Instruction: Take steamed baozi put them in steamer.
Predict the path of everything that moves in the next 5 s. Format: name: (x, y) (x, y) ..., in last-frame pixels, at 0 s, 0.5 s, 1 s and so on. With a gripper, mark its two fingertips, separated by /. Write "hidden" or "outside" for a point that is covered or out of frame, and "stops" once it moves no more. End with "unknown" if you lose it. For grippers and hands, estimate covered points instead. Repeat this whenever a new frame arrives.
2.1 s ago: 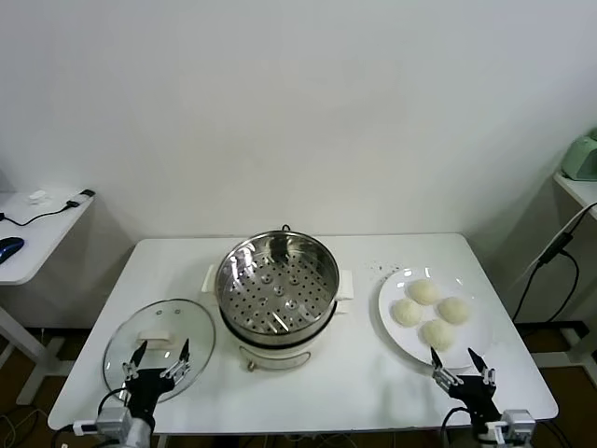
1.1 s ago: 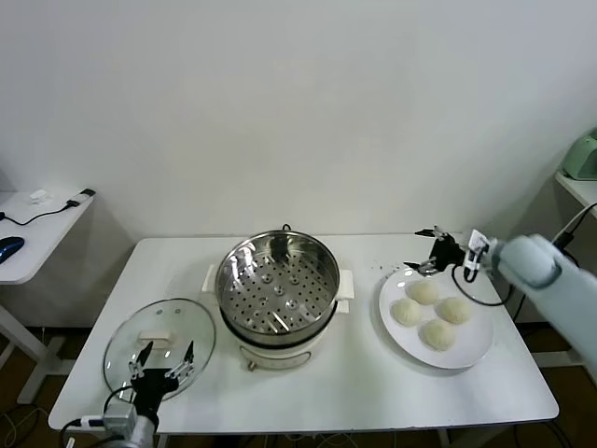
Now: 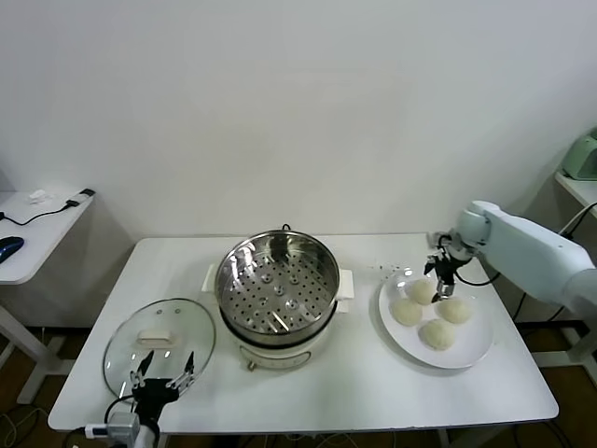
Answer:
white baozi bun: (424, 291) (410, 267) (396, 243) (343, 232) (294, 254) (285, 263) (280, 264) stops
robot's right gripper: (427, 277)/(433, 304) (426, 283)/(430, 303) (405, 244)/(412, 265) (309, 222)/(329, 241) (282, 255)/(307, 264) (271, 260)/(298, 267) (271, 249)/(304, 260) (352, 216)/(378, 243) (415, 274)/(426, 307) (417, 293)/(422, 325) (409, 299)/(412, 325)

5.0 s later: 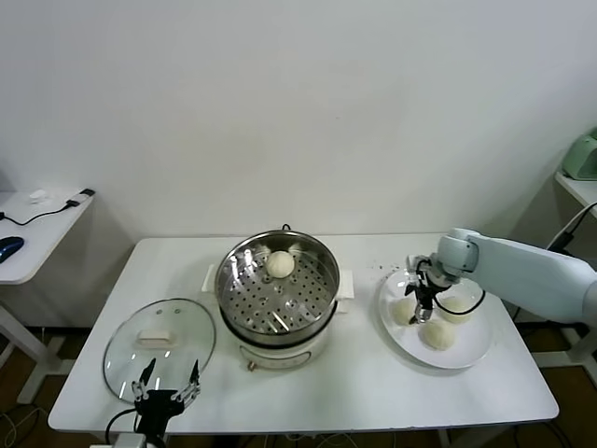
white baozi bun: (406, 312) (406, 308) (377, 242) (287, 255) (254, 281) (247, 287) stops
white baozi bun: (438, 334) (438, 334) (438, 334) (438, 334) (438, 334) (438, 334) (438, 334) (438, 334) (438, 334) (436, 333) (423, 279)
robot's left gripper: (154, 361)/(195, 361) (154, 360)/(196, 361) (159, 354)/(200, 356) (159, 349)/(200, 351) (159, 347)/(200, 350) (159, 347)/(201, 350) (156, 346)/(198, 349) (151, 348)/(194, 349) (153, 353)/(195, 354) stops
robot's right gripper: (409, 299)/(412, 325) (409, 294)/(411, 313) (365, 228)/(367, 250) (280, 253)/(281, 277) (256, 273)/(256, 296) (252, 266)/(252, 299) (339, 233)/(348, 265) (434, 283)/(446, 316) (442, 313)/(451, 346) (436, 323)/(442, 349) (423, 275)/(431, 298)

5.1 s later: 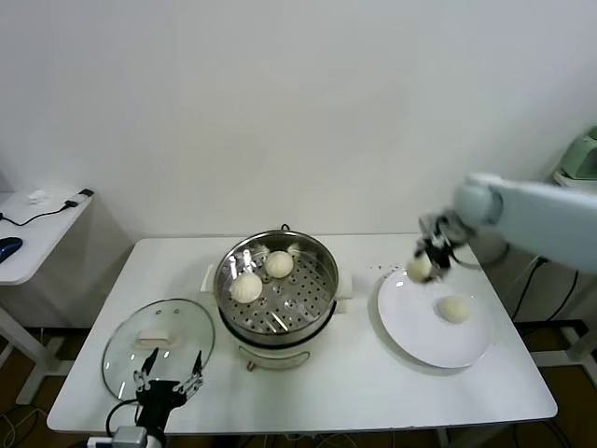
white baozi bun: (421, 268) (331, 261) (287, 301) (278, 317) stops
white baozi bun: (454, 310) (454, 310) (454, 310) (454, 310) (454, 310) (454, 310) (454, 310) (453, 309) (452, 304) (448, 286) (363, 262)
robot's left gripper: (156, 350)/(198, 352) (158, 349)/(200, 351) (155, 351)/(197, 353) (154, 351)/(196, 352) (155, 351)/(198, 352) (156, 350)/(198, 351) (157, 358)/(199, 359) (156, 362)/(199, 363) (156, 363)/(198, 364) (157, 361)/(199, 362) (163, 354)/(205, 357)
robot's right gripper: (408, 252)/(418, 275) (304, 255)/(329, 272) (272, 309)/(301, 314) (260, 317)/(298, 322) (292, 256)/(329, 270) (409, 238)/(431, 267) (453, 277)/(467, 307) (461, 293)/(470, 323) (453, 297)/(459, 321) (446, 276)/(451, 296) (364, 222)/(369, 245)

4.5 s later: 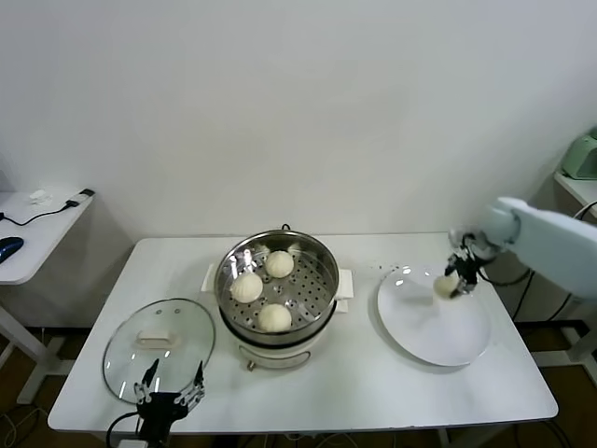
white baozi bun: (448, 286) (363, 262) (310, 262) (307, 284) stops
robot's left gripper: (157, 361)/(199, 362) (163, 354)/(205, 357) (167, 352)/(209, 355) (168, 352)/(210, 355) (164, 353)/(207, 355) (156, 341)/(199, 341) (152, 327)/(195, 326) (138, 316)/(183, 318) (118, 312)/(157, 323) (131, 330)/(152, 347) (138, 332)/(153, 350)
robot's right gripper: (446, 276)/(451, 296) (364, 222)/(369, 245) (311, 258)/(314, 282) (310, 277)/(313, 302) (307, 257)/(310, 290) (317, 173)/(304, 204) (389, 174)/(361, 194) (443, 258)/(411, 267) (455, 321)/(421, 324) (464, 338)/(429, 338) (461, 340)/(426, 339)

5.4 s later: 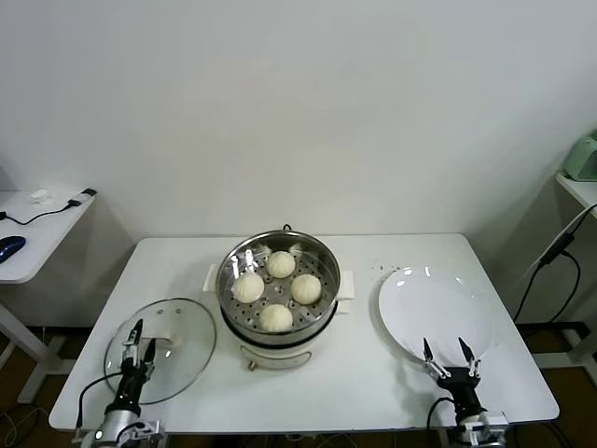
glass lid with white handle: (160, 350) (160, 350) (156, 348) (147, 329) (136, 294) (182, 283) (242, 280) (279, 279) stops
robot's left gripper: (140, 322)/(153, 340) (145, 323)/(153, 335) (150, 328)/(151, 330) (131, 316)/(132, 317) (105, 271)/(107, 273) (173, 252)/(174, 254) (238, 250)/(239, 252) (269, 250)/(270, 252) (272, 254)/(272, 256) (270, 254)/(271, 256) (269, 247)/(273, 262)

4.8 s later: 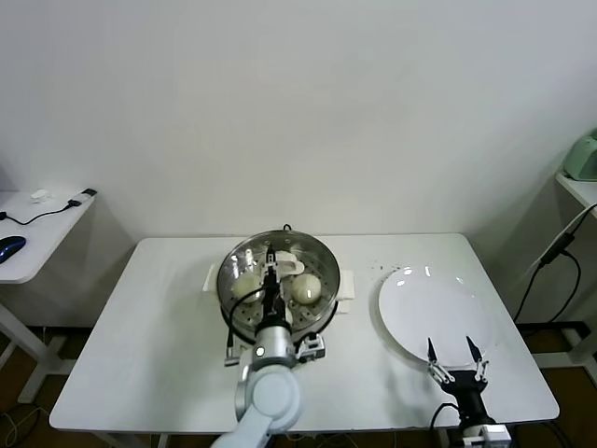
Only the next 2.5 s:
robot's left gripper: (270, 249)/(271, 258) (262, 244)/(271, 268) (207, 236)/(242, 258) (146, 285)/(187, 291) (134, 312)/(174, 312) (135, 319)/(175, 318)
robot's right gripper: (470, 341)/(432, 341) (466, 336)/(427, 336) (469, 325)/(431, 324) (470, 324)/(432, 322) (465, 327)/(428, 324) (464, 329)/(427, 326)

